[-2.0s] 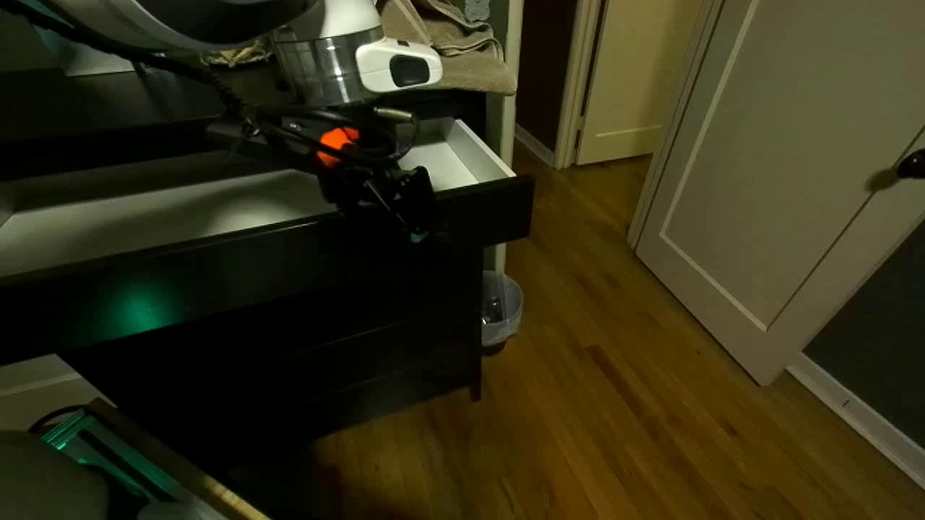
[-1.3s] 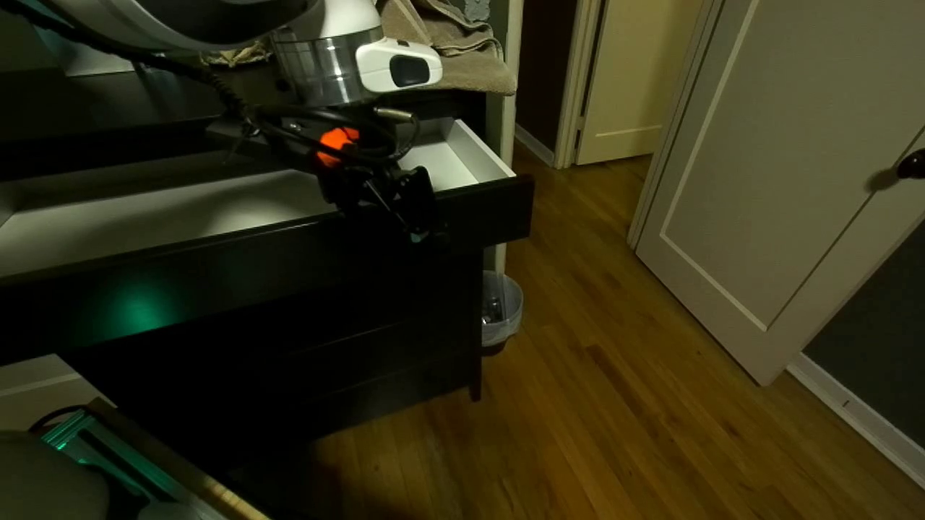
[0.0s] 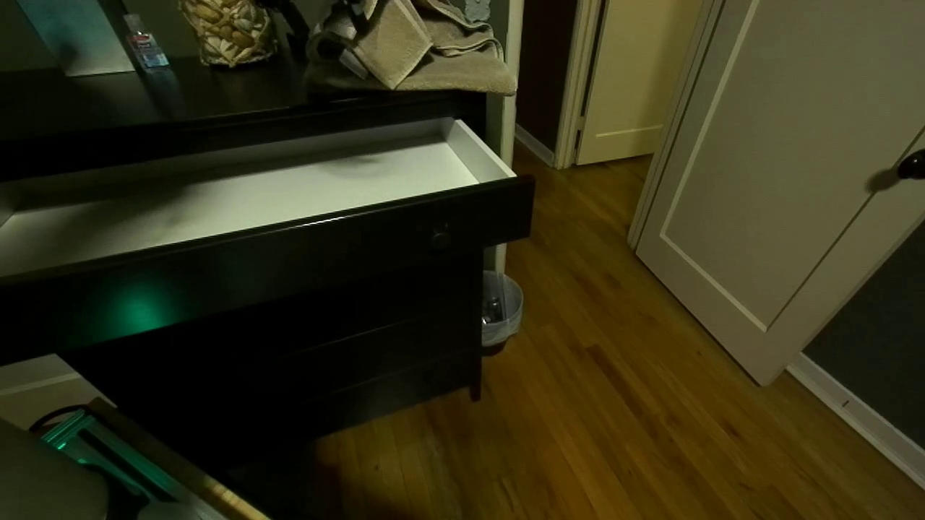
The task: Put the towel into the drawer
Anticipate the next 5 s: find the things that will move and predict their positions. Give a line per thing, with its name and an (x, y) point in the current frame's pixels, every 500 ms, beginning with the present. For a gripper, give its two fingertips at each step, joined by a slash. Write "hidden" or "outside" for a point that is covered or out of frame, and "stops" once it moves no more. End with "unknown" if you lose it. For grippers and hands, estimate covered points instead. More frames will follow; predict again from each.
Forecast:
beige towel: (410, 46) (410, 46) (410, 46) (410, 46) (410, 46) (407, 45) (400, 71) (392, 95) (371, 97) (351, 98) (330, 108)
gripper: (362, 27)/(307, 33) (335, 1)/(282, 11) outside outside/(334, 8) (373, 13)/(350, 21) outside outside outside outside (230, 25)/(216, 24) (191, 65)/(167, 61)

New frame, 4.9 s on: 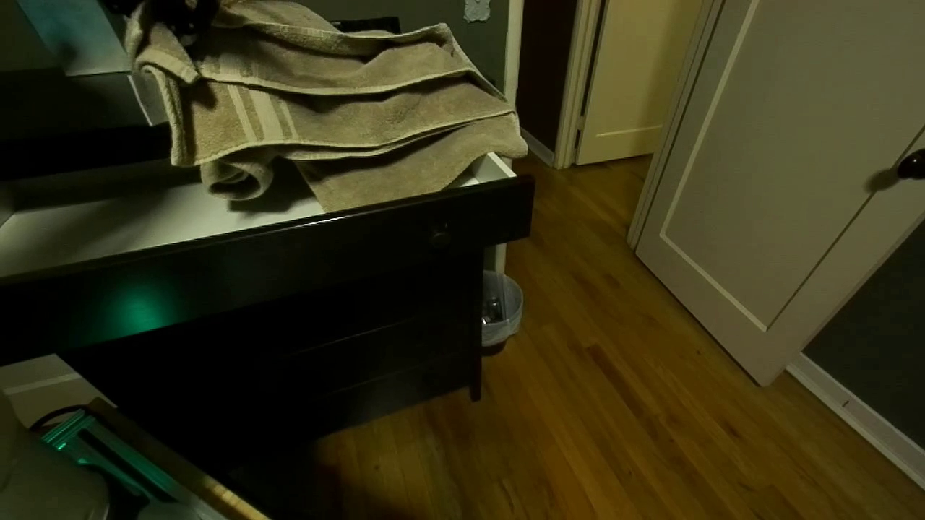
beige towel: (327, 107) (348, 113) (353, 133) (352, 134) (341, 147) (313, 162) (280, 173) (263, 175) stops
gripper: (188, 67)/(169, 64) outside outside (390, 44)/(348, 71) (331, 116)/(313, 120) (274, 158)/(274, 158) (237, 194)/(236, 194) (222, 196)/(221, 196) (264, 136)/(245, 135) (329, 87)/(279, 88) (345, 71)/(287, 72)

